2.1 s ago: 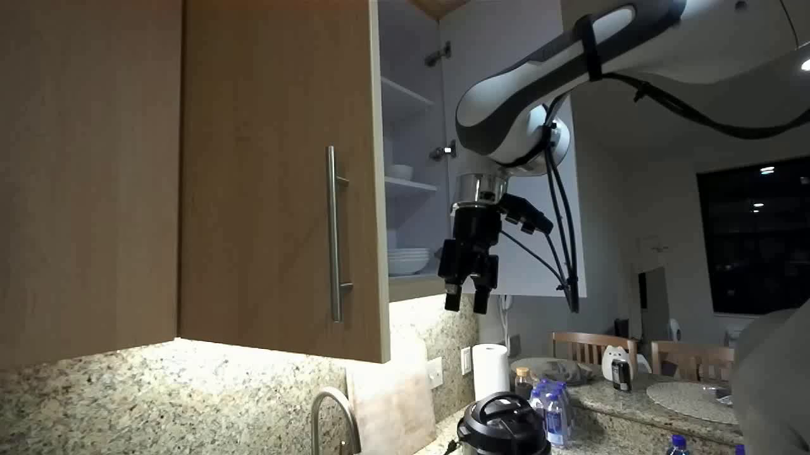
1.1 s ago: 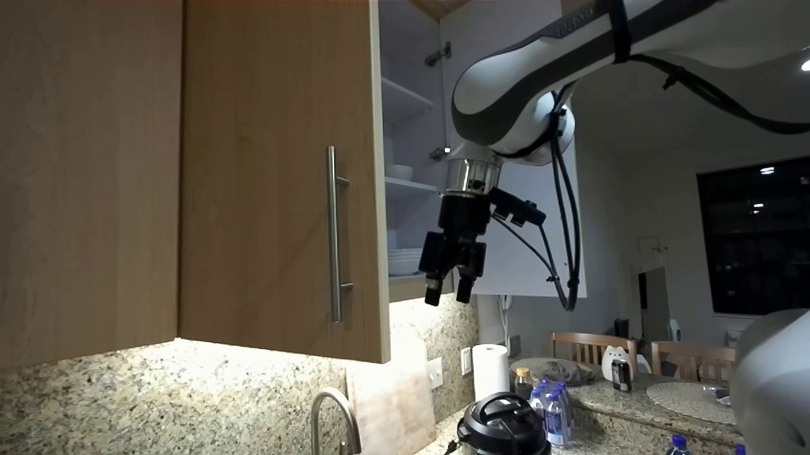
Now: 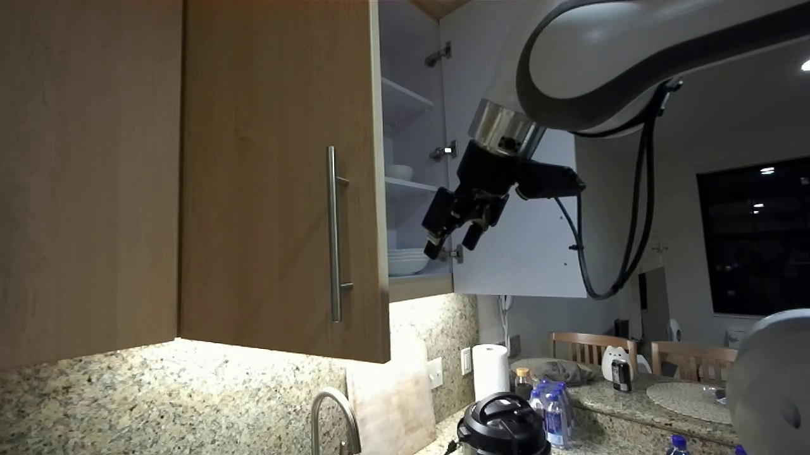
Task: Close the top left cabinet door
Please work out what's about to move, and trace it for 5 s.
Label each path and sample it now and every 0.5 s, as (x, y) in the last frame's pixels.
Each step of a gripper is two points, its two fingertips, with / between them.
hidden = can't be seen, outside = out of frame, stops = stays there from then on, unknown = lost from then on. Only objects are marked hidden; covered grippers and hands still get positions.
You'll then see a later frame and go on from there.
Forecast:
gripper: (467, 247)/(431, 255) (471, 212)/(434, 221) (468, 185)/(430, 196) (463, 164)/(424, 178) (453, 128)/(412, 143) (440, 109)/(397, 127) (423, 118)/(381, 141) (425, 143)/(387, 164) (438, 152)/(402, 170) (434, 148)/(398, 168) (417, 141)/(381, 166)

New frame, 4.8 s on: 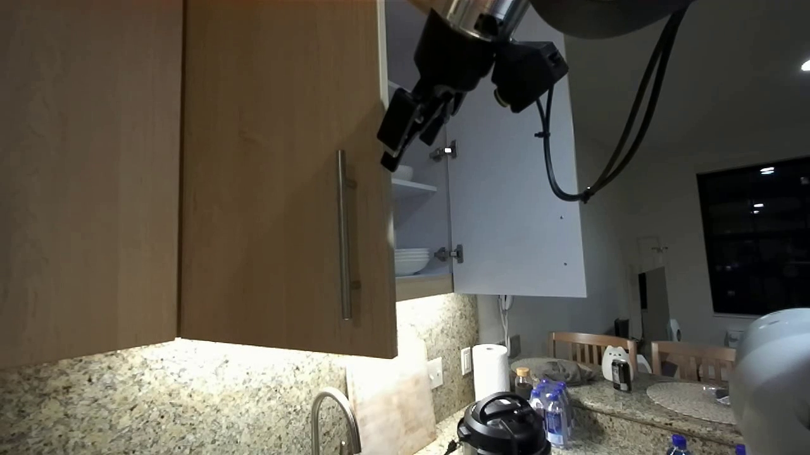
gripper: (425, 143)/(390, 166) (410, 139)/(374, 166) (413, 149)/(380, 176) (415, 151)/(382, 173) (430, 157)/(398, 173) (448, 160)/(415, 174) (456, 163)/(424, 177) (448, 142)/(415, 160) (447, 140)/(417, 166) (422, 140)/(395, 166) (412, 127)/(387, 152)

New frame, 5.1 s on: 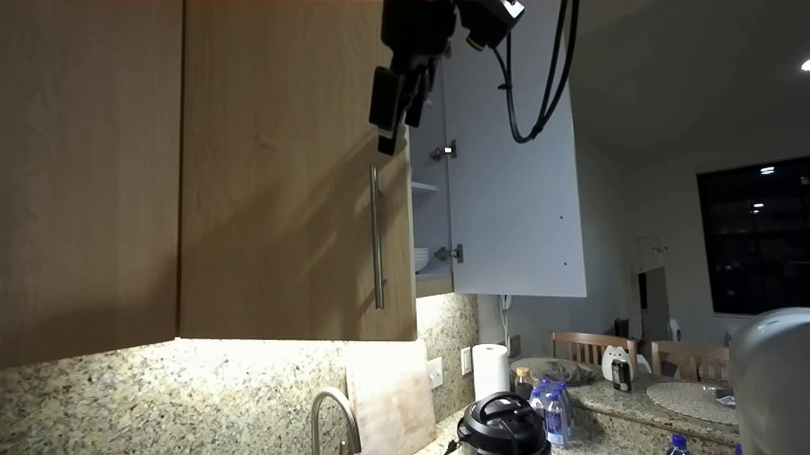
gripper: (412, 126)/(387, 151) (414, 129)/(390, 151) (413, 126)/(392, 153) (403, 112)/(383, 146) (415, 128)/(392, 153) (429, 143)/(404, 167) (441, 154)/(417, 186) (440, 154)/(419, 189) (447, 158)/(432, 196) (447, 157)/(440, 197) (446, 156)/(447, 198)

